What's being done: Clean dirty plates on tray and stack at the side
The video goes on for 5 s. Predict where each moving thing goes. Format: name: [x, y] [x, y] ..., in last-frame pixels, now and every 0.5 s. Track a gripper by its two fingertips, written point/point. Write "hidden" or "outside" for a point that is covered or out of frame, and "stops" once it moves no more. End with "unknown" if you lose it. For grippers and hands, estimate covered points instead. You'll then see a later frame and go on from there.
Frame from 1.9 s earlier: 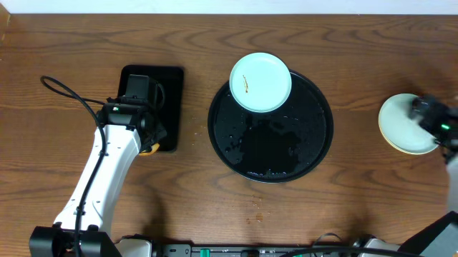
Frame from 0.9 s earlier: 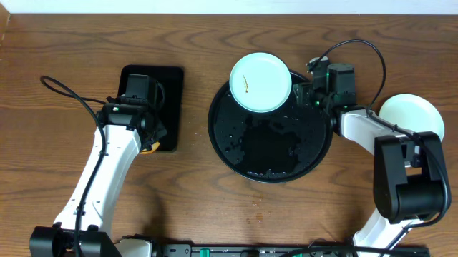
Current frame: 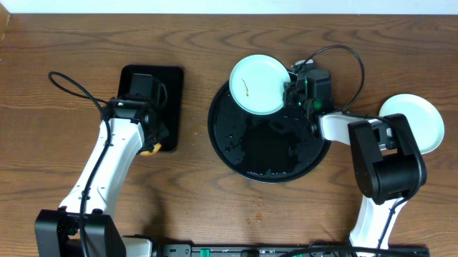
pale green plate: [260, 84] [268, 108] [276, 125] [276, 128] [276, 128] [282, 123] stops
green and yellow sponge: [150, 141] [150, 141] [150, 141] [150, 141] [150, 140] [151, 134] [161, 123] [210, 104] [241, 106] [266, 114] [266, 114]
robot's left gripper: [144, 140]/[145, 139] [144, 140]/[145, 139] [144, 140]/[145, 139] [144, 139]/[146, 138] [144, 138]/[146, 138] [145, 133]/[146, 132] [161, 123]/[162, 123] [203, 96]/[205, 96] [259, 107]/[261, 108] [263, 110]/[264, 111] [262, 110]/[264, 110]
robot's right gripper: [287, 83]/[289, 83] [303, 100]/[303, 100] [299, 118]/[310, 121] [300, 110]/[311, 108] [303, 119]/[303, 119] [313, 117]/[314, 117] [307, 117]/[323, 118] [306, 120]/[323, 120] [311, 121]/[316, 121] stops

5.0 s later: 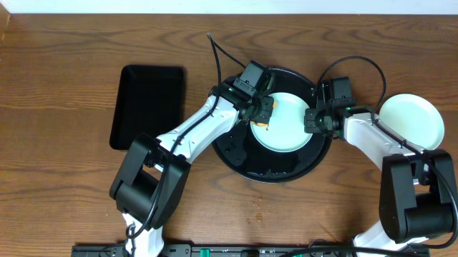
pale green plate: [282, 122] [282, 122] [282, 122] [282, 122] [282, 122] [282, 122] [282, 122] [281, 118] [280, 99] [275, 86] [273, 88]
green and yellow sponge: [266, 114] [268, 116] [267, 118] [270, 122] [281, 133] [258, 96] [179, 99] [159, 118] stops
robot's left gripper: [262, 110]/[264, 110] [265, 113]/[266, 113] [265, 115]/[266, 116] [267, 119]/[269, 119] [285, 137]/[286, 137] [259, 68]/[260, 68] [167, 106]/[169, 105] [144, 118]/[160, 112] [140, 119]/[164, 111] stops
robot's right gripper: [312, 120]/[312, 120] [312, 120]/[312, 120] [312, 120]/[312, 120] [312, 120]/[312, 120] [312, 120]/[312, 120] [306, 121]/[318, 121] [309, 122]/[315, 122] [311, 118]/[311, 118] [316, 88]/[316, 88] [293, 75]/[293, 75] [286, 81]/[286, 81]

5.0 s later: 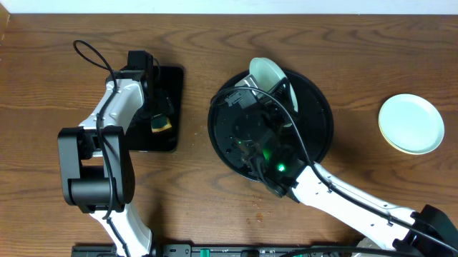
pale green plate: [273, 88] [270, 114] [341, 100] [376, 111] [411, 123] stops
robot's right gripper: [286, 81]/[286, 81] [292, 94]/[292, 94] [379, 100]/[379, 100] [452, 126]/[452, 126] [443, 115]/outside [354, 96]/[384, 105] [341, 97]/[371, 103] [342, 97]/[372, 104] [371, 99]/[421, 98] [365, 136]/[415, 135] [338, 145]/[378, 142]

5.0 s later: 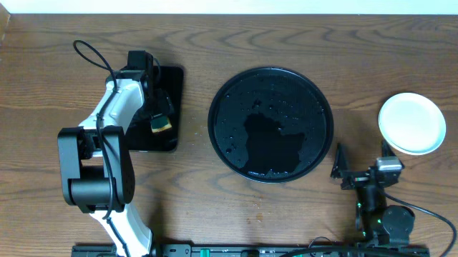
robot's left gripper: [139, 119]/[165, 111] [139, 119]/[165, 111] [139, 119]/[165, 111] [139, 119]/[165, 111] [120, 91]/[150, 80] [74, 100]/[113, 86] [100, 149]/[133, 138] [115, 137]/[143, 133] [129, 148]/[158, 143] stops
robot's right gripper: [338, 145]/[378, 142] [329, 149]/[369, 143] stops

